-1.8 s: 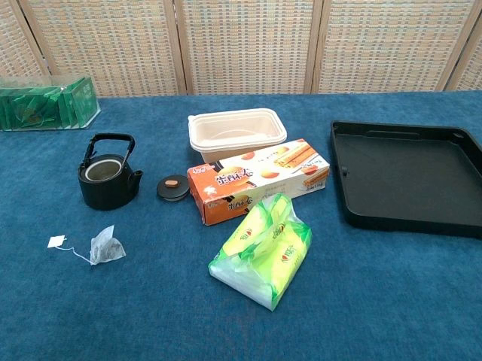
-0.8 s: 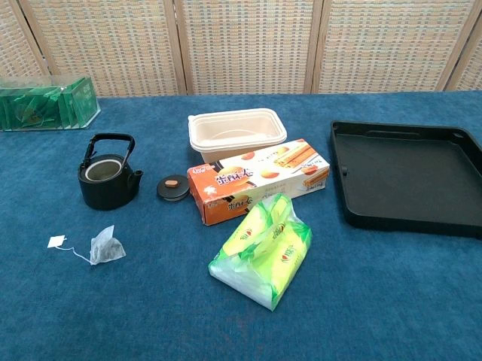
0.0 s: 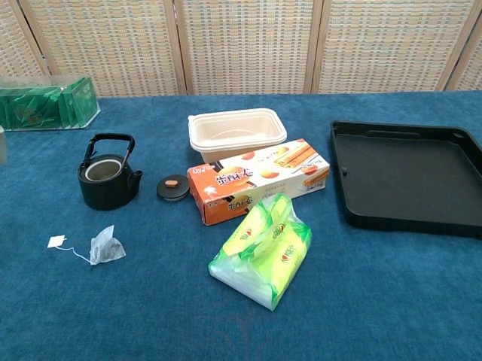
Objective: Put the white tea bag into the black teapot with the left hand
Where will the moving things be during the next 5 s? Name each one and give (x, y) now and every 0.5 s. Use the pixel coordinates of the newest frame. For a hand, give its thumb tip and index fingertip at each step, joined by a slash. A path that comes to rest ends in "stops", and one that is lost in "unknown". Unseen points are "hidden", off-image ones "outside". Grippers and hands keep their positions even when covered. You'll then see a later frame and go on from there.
left robot hand: (0, 179)/(1, 162) (40, 214)/(58, 197) (42, 232)/(59, 216) (44, 246)/(60, 231) (46, 247)/(61, 233) (49, 249)/(63, 234) (51, 250)/(64, 236) (53, 250)/(61, 238) (55, 252)/(57, 242) (56, 253)/(50, 246) (59, 243)/(52, 238)

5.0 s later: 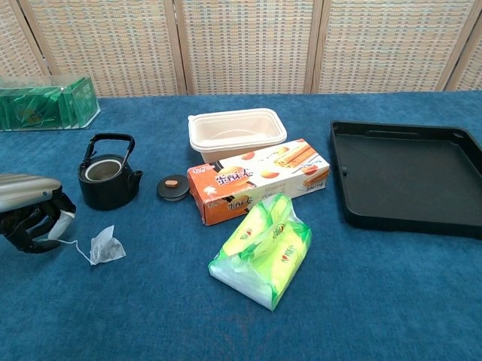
white tea bag: (105, 247) (110, 235) (93, 215) (85, 194) (78, 158) (98, 161) (99, 164) stops
left robot hand: (59, 243)/(52, 238) (52, 181)/(42, 176) (47, 128)/(33, 122) (44, 80)/(28, 74) (53, 61)/(38, 54) (66, 68)/(51, 62) (64, 89)/(51, 83) (63, 114)/(50, 108) (59, 148)/(46, 141) (50, 178)/(38, 172) (39, 199)/(52, 168)

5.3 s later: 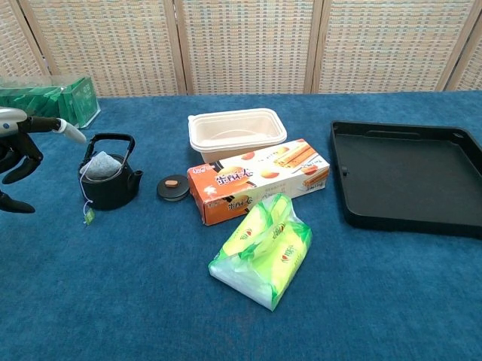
left robot hand: (34, 211)/(84, 141) (14, 162)/(81, 132) (27, 162)/(86, 144) (41, 173)/(97, 158) (49, 182)/(103, 168) (50, 178)/(109, 164) (48, 183)/(107, 171) (52, 187)/(107, 174) (60, 181)/(113, 165) (34, 160)/(94, 138) (3, 132)/(59, 105)

